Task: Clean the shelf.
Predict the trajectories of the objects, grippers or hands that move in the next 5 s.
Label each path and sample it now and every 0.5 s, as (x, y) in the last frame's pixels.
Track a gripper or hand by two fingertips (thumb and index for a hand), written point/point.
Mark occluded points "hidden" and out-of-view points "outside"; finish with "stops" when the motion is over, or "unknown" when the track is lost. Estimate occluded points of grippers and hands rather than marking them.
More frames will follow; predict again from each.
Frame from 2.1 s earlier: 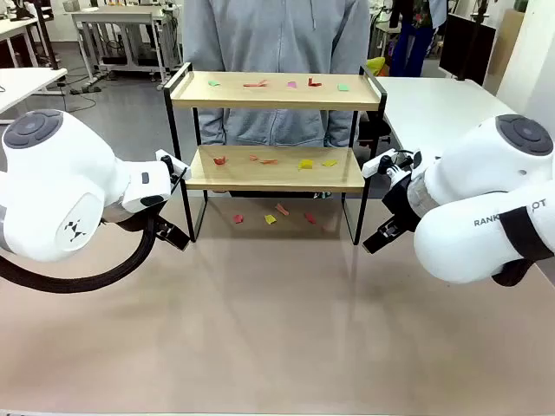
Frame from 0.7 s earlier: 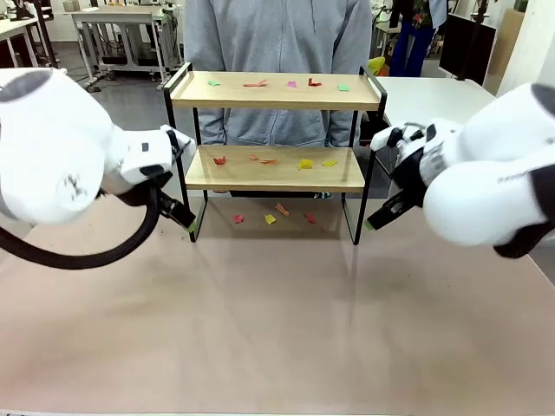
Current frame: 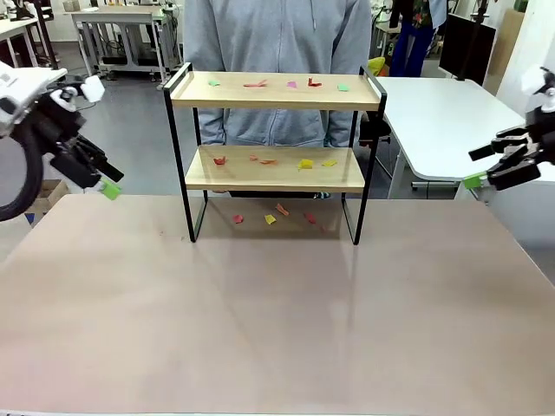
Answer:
turquoise microfiber duster: (322, 195) (322, 195) (322, 195) (322, 195) (322, 195) (322, 195) (322, 195) (322, 195) (324, 195) (343, 165) (387, 131)
hand on the right: outside outside outside outside outside outside outside outside outside (358, 144)/(361, 160) (396, 126)/(399, 150)
robot's left gripper: (118, 197)/(122, 179) (109, 199)/(119, 180) (108, 198)/(118, 180) (88, 188)/(102, 169) (93, 171)/(102, 149) (92, 172)/(101, 149) (87, 163)/(97, 143) (67, 146)/(82, 129) stops
robot's right gripper: (469, 159)/(463, 183) (470, 160)/(466, 182) (475, 158)/(471, 179) (491, 150)/(493, 169) (481, 156)/(484, 175) (481, 157)/(484, 176) (472, 156)/(476, 174) (478, 144)/(483, 160) stops

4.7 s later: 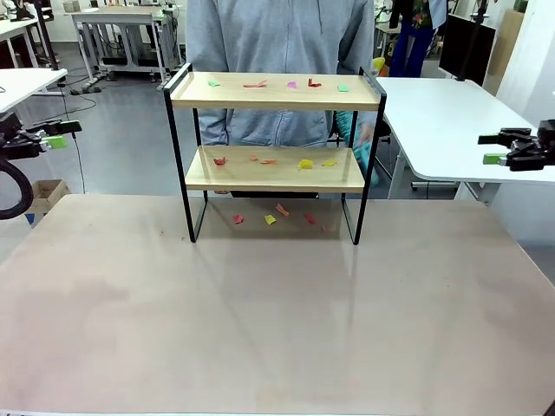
turquoise microfiber duster: (355, 146) (409, 121) (409, 124) (409, 126) (407, 127) (405, 126) (404, 128) stops
hand on the right: (358, 144)/(361, 160) (421, 114)/(424, 144) (421, 116)/(423, 147) (421, 119)/(422, 150) (418, 118)/(419, 149) (415, 118)/(416, 148) (414, 120)/(415, 150) stops
robot's right gripper: (478, 143)/(484, 159) (478, 143)/(484, 159) (478, 143)/(484, 159) (478, 143)/(484, 159) (499, 124)/(501, 140) (531, 78)/(516, 97) (502, 84)/(473, 99) (503, 87)/(473, 101) (494, 97)/(463, 110) (474, 129)/(440, 139) (460, 144)/(426, 154)

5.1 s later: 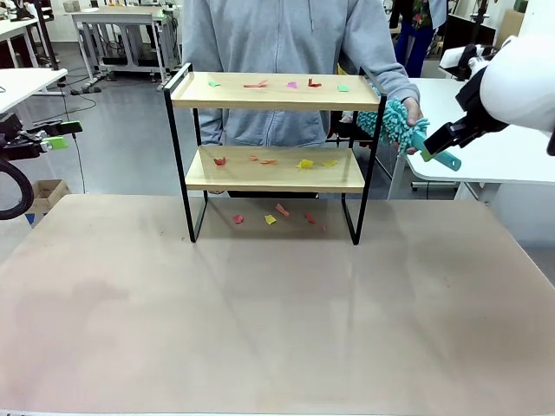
turquoise microfiber duster: (401, 131) (401, 131) (401, 130) (403, 127) (405, 127) (404, 130) (404, 131) (442, 153) (477, 185) (463, 233) (449, 282)
hand on the right: (411, 124)/(412, 153) (410, 125)/(411, 153) (411, 124)/(412, 153) (412, 118)/(415, 150) (409, 162)/(398, 172) outside outside outside outside outside outside
robot's right gripper: (458, 147)/(425, 157) (438, 162)/(427, 165) (434, 158)/(432, 159) (438, 156)/(433, 157) (440, 155)/(435, 156) (438, 158)/(433, 159) (438, 158)/(433, 159) (476, 160)/(471, 162) outside outside outside

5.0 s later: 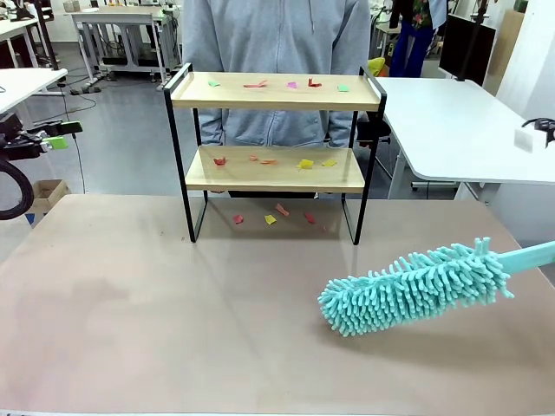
turquoise microfiber duster: (449, 282) (452, 282) (452, 282) (452, 282) (452, 282) (422, 274) (355, 260) (288, 249) (286, 246) (277, 242) (256, 237)
hand on the right: outside outside (281, 191)/(284, 206) (281, 191)/(284, 206) (281, 191)/(284, 206) (281, 191)/(284, 206) (291, 163)/(293, 178) outside outside outside outside
robot's right gripper: outside outside outside outside outside outside (447, 264)/(446, 267) (349, 274)/(345, 276) (366, 270)/(362, 273) (333, 276)/(328, 278) (292, 274)/(286, 276)

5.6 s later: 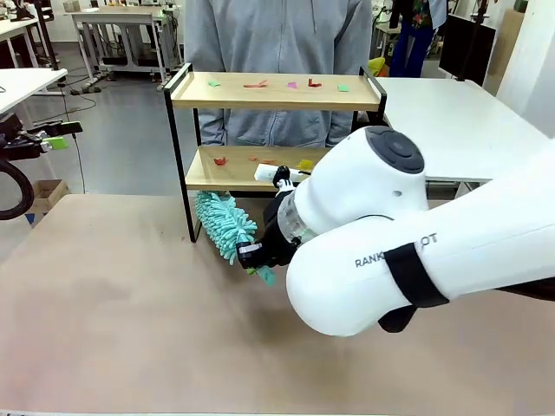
turquoise microfiber duster: (231, 231) (236, 223) (242, 218) (228, 222) (222, 230) (210, 231) (204, 224) (209, 228) hidden hidden hidden
robot's right gripper: (255, 270)/(249, 270) (253, 269)/(247, 268) (258, 254)/(252, 253) (236, 258)/(229, 257) (230, 270)/(223, 270) (210, 273)/(203, 273) (195, 261)/(189, 259) (205, 271)/(199, 270) (203, 275)/(197, 274) (223, 267)/(217, 265) (269, 264)/(264, 263)

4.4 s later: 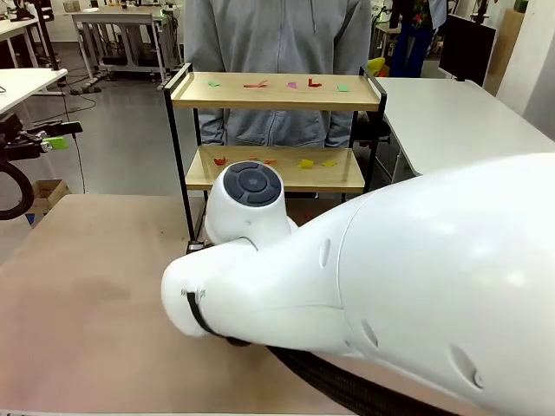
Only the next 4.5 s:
turquoise microfiber duster: hidden hidden hidden (346, 213) (347, 214) (333, 217) (308, 221) (283, 225) (334, 221) (385, 217)
robot's right gripper: (216, 270)/(211, 268) (257, 265)/(252, 263) (306, 262)/(301, 261) (356, 259)/(350, 258) (356, 259)/(350, 258) (356, 246)/(350, 245) (344, 247)/(339, 247) (332, 256)/(327, 257) (387, 251)/(383, 251) (469, 218)/(466, 218)

